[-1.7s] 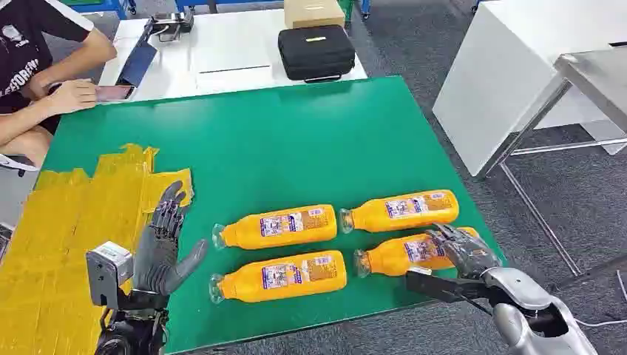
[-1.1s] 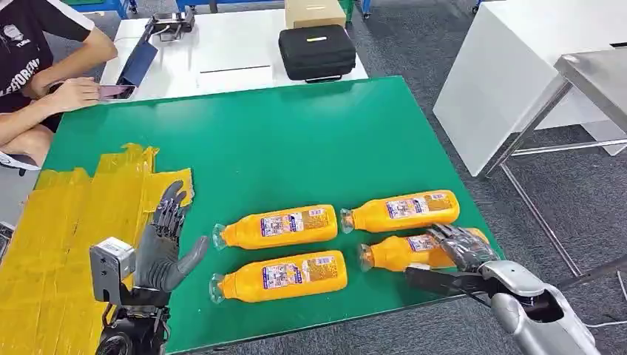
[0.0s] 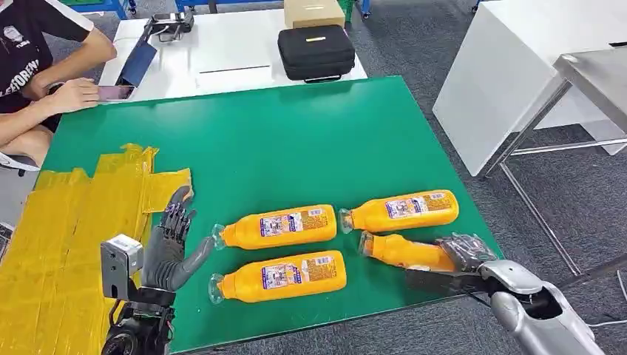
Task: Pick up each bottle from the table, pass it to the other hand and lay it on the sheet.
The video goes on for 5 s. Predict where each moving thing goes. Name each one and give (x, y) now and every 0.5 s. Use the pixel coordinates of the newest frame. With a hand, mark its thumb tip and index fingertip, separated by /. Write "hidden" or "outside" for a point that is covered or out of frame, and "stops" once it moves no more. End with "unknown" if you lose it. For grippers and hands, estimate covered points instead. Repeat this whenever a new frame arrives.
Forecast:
orange bottle with clear cap: (426, 254) (409, 228) (392, 203) (363, 182) (312, 159) (269, 166) (231, 174) (217, 182) (209, 185) (209, 184) (191, 183)
left robot hand: (211, 239)/(187, 187) (209, 240)/(184, 189) (207, 241)/(181, 190) (221, 228)/(200, 169) (243, 208)/(231, 134) (243, 206)/(230, 131) (241, 203)/(226, 128) (230, 201)/(213, 127) (224, 198)/(209, 137) (223, 197)/(215, 151) (212, 198)/(204, 151)
right robot hand: (434, 274)/(438, 241) (418, 256)/(425, 218) (402, 238)/(411, 195) (364, 214)/(385, 176) (312, 192)/(338, 156) (278, 201)/(293, 157) (248, 211)/(253, 161) (238, 218)/(241, 169) (232, 222)/(234, 174) (231, 222)/(234, 175) (245, 219)/(256, 166)

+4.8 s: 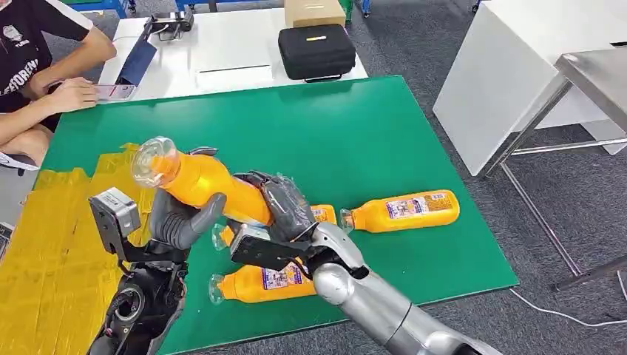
orange bottle with clear cap: (209, 184) (164, 181) (119, 178) (93, 190) (93, 207) (104, 216) (112, 216) (118, 217) (118, 217) (115, 207) (102, 157)
left robot hand: (221, 196)/(215, 151) (197, 201)/(188, 152) (172, 205)/(161, 153) (144, 208)/(138, 170) (132, 227)/(135, 190) (141, 224)/(144, 180) (156, 200)/(151, 151) (177, 177)/(147, 118) (187, 214)/(141, 148) (190, 227)/(141, 149) (193, 222)/(147, 148)
right robot hand: (231, 223)/(235, 176) (267, 214)/(289, 151) (302, 206)/(342, 126) (340, 199)/(394, 122) (353, 195)/(413, 120) (358, 196)/(415, 124) (366, 199)/(421, 131) (376, 209)/(411, 146) (393, 213)/(407, 167) (408, 211)/(414, 165) (417, 225)/(411, 177)
human hand on the left: (91, 79)/(99, 89) (92, 81)/(100, 90) (93, 82)/(102, 90) (95, 84)/(106, 92) (95, 84)/(106, 92) (95, 84)/(105, 92) (95, 84)/(105, 93) (90, 81)/(98, 91) (93, 88)/(105, 96) (85, 104)/(96, 118) (96, 107)/(113, 119)

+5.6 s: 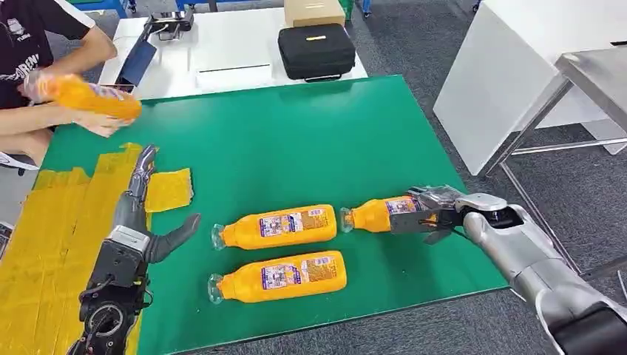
orange bottle with clear cap: (86, 97) (135, 93) stops
orange bottle with clear cap: (403, 213) (405, 217) (402, 213) (398, 188) (397, 139) (319, 140) (246, 169) (218, 186) (216, 190) (216, 192) (186, 181)
left robot hand: (198, 217)/(154, 147) (200, 217)/(156, 149) (200, 218)/(157, 153) (205, 222)/(168, 152) (219, 225)/(195, 144) (243, 222)/(231, 127) (245, 217)/(230, 123) (244, 218)/(230, 119) (243, 221)/(231, 130) (242, 221)/(237, 159) (211, 201)/(195, 153)
right robot hand: (427, 241)/(409, 191) (426, 239)/(414, 198) (420, 234)/(415, 197) (403, 214)/(416, 182) (370, 174)/(423, 150) (303, 182)/(348, 148) (255, 216)/(277, 161) (240, 234)/(248, 172) (237, 239)/(245, 177) (235, 240)/(245, 179) (238, 236)/(244, 168)
human hand on the left: (110, 110)/(133, 120) (118, 98)/(134, 113) (92, 78)/(105, 86) (92, 81)/(109, 90) (92, 81)/(106, 91) (92, 82)/(105, 91) (92, 85)/(102, 91) stops

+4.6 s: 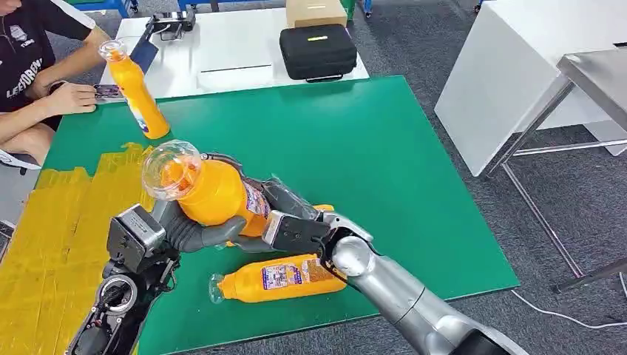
orange bottle with clear cap: (216, 192) (178, 178) (140, 164) (125, 169) (125, 199) (123, 214) (121, 213) (123, 214) (121, 205) (106, 159) (90, 112)
left robot hand: (242, 221)/(238, 165) (204, 197)/(185, 150) (165, 172)/(131, 135) (152, 182)/(127, 143) (155, 219)/(154, 178) (161, 236)/(167, 196) (170, 233)/(172, 191) (187, 215)/(181, 163) (193, 199)/(176, 139) (156, 194)/(115, 127) (118, 189)/(54, 116)
right robot hand: (235, 240)/(245, 179) (239, 235)/(244, 166) (242, 229)/(242, 152) (256, 207)/(263, 126) (266, 191)/(279, 112) (268, 190)/(279, 112) (270, 192)/(279, 116) (275, 200)/(282, 133) (281, 210)/(283, 151) (285, 223)/(279, 169) (289, 237)/(274, 188)
human hand on the left: (89, 84)/(98, 91) (89, 85)/(98, 91) (89, 85)/(98, 91) (88, 86)/(96, 92) (87, 86)/(96, 92) (88, 87)/(97, 93) (87, 88)/(97, 94) (82, 91)/(93, 98) (79, 96)/(92, 104) (84, 105)/(99, 116) (88, 114)/(107, 128)

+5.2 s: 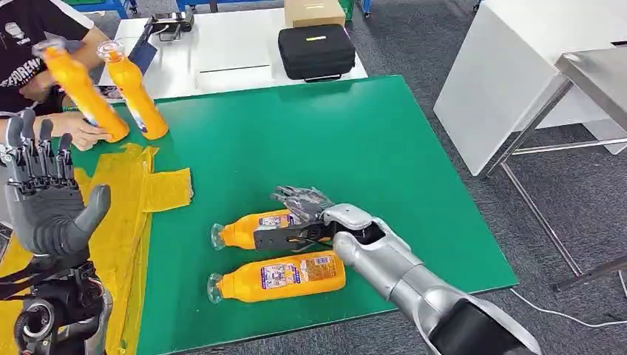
orange bottle with clear cap: (84, 93) (95, 93) stops
orange bottle with clear cap: (277, 228) (277, 228) (277, 225) (281, 200) (288, 160) (295, 120) (277, 131) (259, 143) (217, 171) (201, 186) (202, 194)
left robot hand: (103, 187)/(29, 111) (109, 189)/(37, 114) (114, 190)/(43, 115) (124, 192)/(55, 114) (138, 194)/(74, 114) (152, 197)/(92, 113) (185, 210)/(143, 120) (218, 222)/(194, 127) (235, 230)/(212, 133) (235, 229)/(222, 127) (236, 231)/(231, 138)
right robot hand: (291, 242)/(272, 195) (301, 245)/(291, 197) (306, 245)/(301, 200) (305, 228)/(310, 186) (304, 201)/(321, 160) (304, 175)/(333, 133) (290, 188)/(318, 141) (277, 202)/(304, 148) (254, 223)/(265, 162) (243, 234)/(248, 173) (240, 239)/(245, 176)
human hand on the left: (90, 118)/(110, 132) (82, 92)/(97, 104) (78, 84)/(93, 96) stops

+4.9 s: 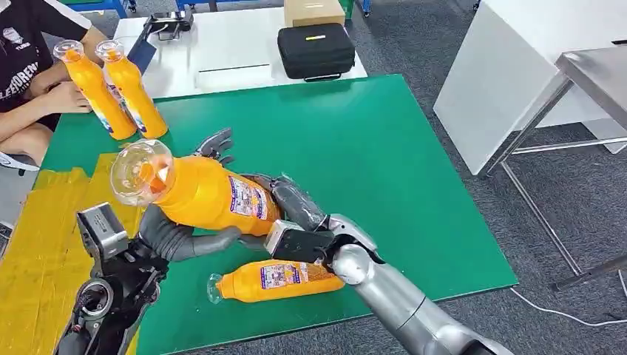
orange bottle with clear cap: (202, 193) (201, 196) (171, 182) (141, 173) (119, 186) (136, 211) (146, 218) (146, 218) stops
left robot hand: (237, 231)/(230, 130) (231, 229)/(233, 171) (207, 210)/(203, 156) (179, 196)/(173, 146) (150, 209)/(152, 159) (158, 230)/(164, 191) (164, 238)/(170, 200) (191, 216)/(181, 183) (188, 202)/(158, 144) (184, 197)/(144, 123) (188, 197)/(149, 123)
right robot hand: (241, 238)/(245, 176) (238, 240)/(244, 178) (251, 224)/(259, 151) (266, 211)/(274, 128) (284, 213)/(286, 133) (291, 231)/(284, 155) (292, 247)/(275, 174) (301, 260)/(274, 196) (312, 288)/(274, 236) (314, 301)/(278, 253) (311, 299)/(281, 252)

